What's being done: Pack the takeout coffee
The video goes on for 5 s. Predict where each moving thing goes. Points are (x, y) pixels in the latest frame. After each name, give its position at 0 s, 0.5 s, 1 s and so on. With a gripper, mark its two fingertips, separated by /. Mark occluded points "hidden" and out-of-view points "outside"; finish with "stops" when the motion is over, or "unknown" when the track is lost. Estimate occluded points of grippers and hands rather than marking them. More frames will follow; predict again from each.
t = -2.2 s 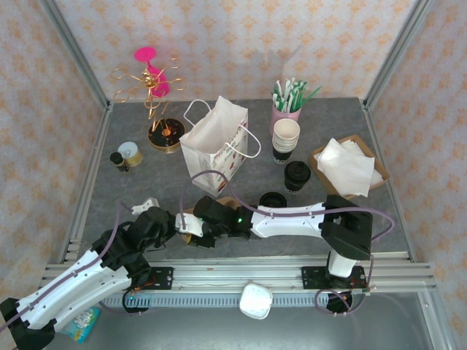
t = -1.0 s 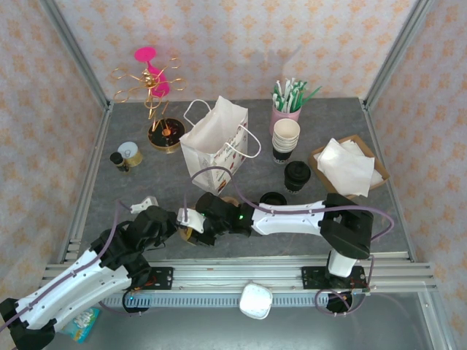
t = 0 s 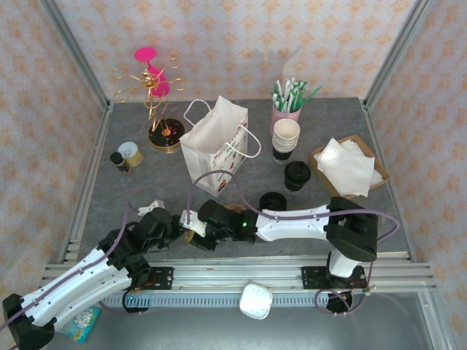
robot's left gripper: (179, 226)/(184, 223) (186, 224)/(186, 224) (186, 223)/(186, 223) (186, 222)/(186, 222) (186, 222)/(186, 222) (185, 223)/(186, 223) (184, 223)/(184, 223) (177, 217)/(183, 215) (197, 218)/(206, 216) (207, 215)/(217, 213) (206, 220)/(216, 217)
robot's right gripper: (191, 239)/(191, 236) (191, 237)/(194, 229) (197, 221)/(212, 209) (215, 221)/(230, 220) (215, 219)/(227, 219) (218, 218)/(225, 218) (212, 215)/(220, 215) (229, 210)/(241, 211) (243, 220)/(257, 223) (237, 224)/(251, 228) (234, 224)/(248, 227)

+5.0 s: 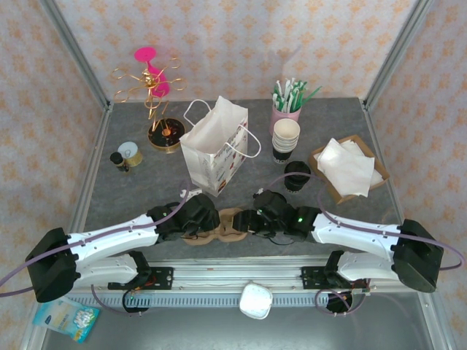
brown pulp cup carrier: (215, 226) (213, 226) (211, 225) (209, 225) (208, 225) (207, 225) (204, 225) stops
brown pulp cup carrier: (215, 227) (213, 227) (211, 227) (209, 226) (208, 226) (207, 227) (204, 226) stops
robot's left gripper: (206, 220)/(216, 217) (206, 220)/(216, 218) (204, 220)/(213, 218) (204, 221)/(212, 219) (203, 221)/(211, 218) (202, 221)/(211, 219) (197, 219)/(209, 217) (200, 216)/(212, 217) (219, 222)/(228, 226) (223, 225)/(230, 229) (227, 224)/(230, 226)
robot's right gripper: (234, 224)/(248, 227) (233, 223)/(244, 228) (232, 217)/(242, 224) (234, 219)/(241, 225) (235, 220)/(237, 222) (236, 226)/(236, 226) (233, 222)/(233, 222) stops

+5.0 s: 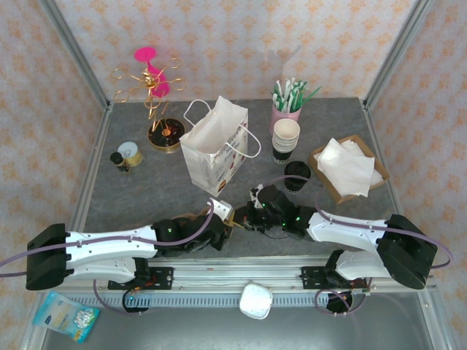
robot's left gripper: (227, 224)/(230, 226) (225, 220)/(227, 221) (222, 216)/(224, 217) (222, 218)/(222, 218) (220, 216)/(220, 216) (219, 215)/(220, 216) (218, 219)/(224, 222) (221, 220)/(229, 224) (225, 222)/(229, 224) (226, 219)/(227, 220) (225, 219)/(225, 219)

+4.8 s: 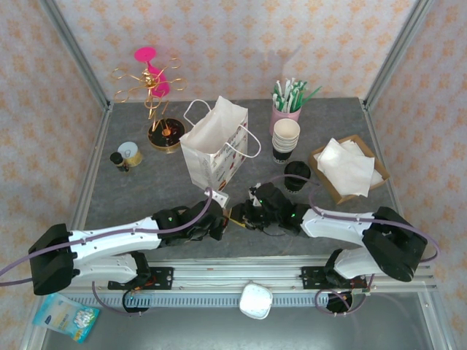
robot's right gripper: (229, 216)/(233, 219) (227, 216)/(230, 218) (228, 219)/(229, 220) (232, 219)/(234, 220) (228, 214)/(230, 215) (225, 215)/(227, 216) (223, 215)/(225, 216) (222, 216)/(223, 217) (225, 220)/(225, 220) (219, 210)/(220, 211) (218, 212)/(221, 214)

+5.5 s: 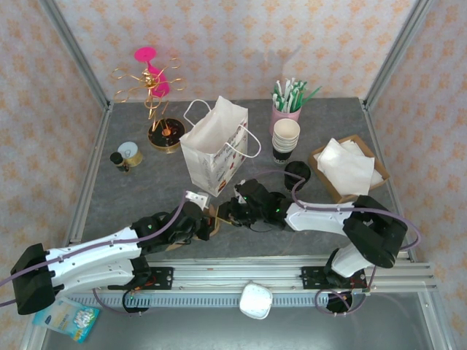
brown pulp cup carrier: (188, 225) (185, 224) (184, 224) (184, 224) (183, 223) (183, 223) (182, 222) stops
robot's left gripper: (214, 219)/(214, 219) (210, 218)/(210, 218) (208, 215)/(208, 215) (209, 216)/(209, 216) (208, 216)/(208, 216) (206, 214)/(206, 214) (202, 208)/(202, 208) (196, 204)/(196, 204) (195, 203)/(195, 203) (190, 200)/(190, 200) (191, 205)/(191, 205)

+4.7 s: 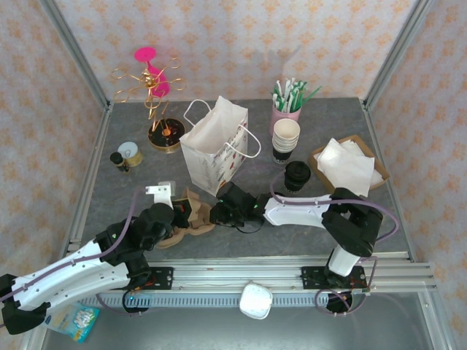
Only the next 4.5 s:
brown pulp cup carrier: (180, 217) (181, 220) (180, 221) (179, 221) (179, 221) (179, 222) (179, 221) (181, 220) (182, 217) (190, 213)
brown pulp cup carrier: (184, 227) (184, 227) (183, 228) (183, 228) (183, 228) (183, 228) (183, 228) (185, 227) (189, 225) (199, 218)
robot's left gripper: (188, 200)/(189, 200) (196, 207)/(197, 207) (193, 205)/(199, 205) (166, 205)/(174, 201) (149, 221)/(161, 211) (143, 225)/(156, 212) (147, 229)/(160, 217) (151, 224)/(162, 214) (157, 218)/(169, 208) (162, 213)/(176, 204)
robot's right gripper: (213, 218)/(219, 219) (210, 213)/(219, 214) (207, 211)/(217, 212) (201, 209)/(209, 209) (198, 211)/(207, 210) (195, 212)/(206, 211) (190, 209)/(202, 207) (201, 209)/(205, 208) (205, 206)/(205, 206) (209, 200)/(209, 200)

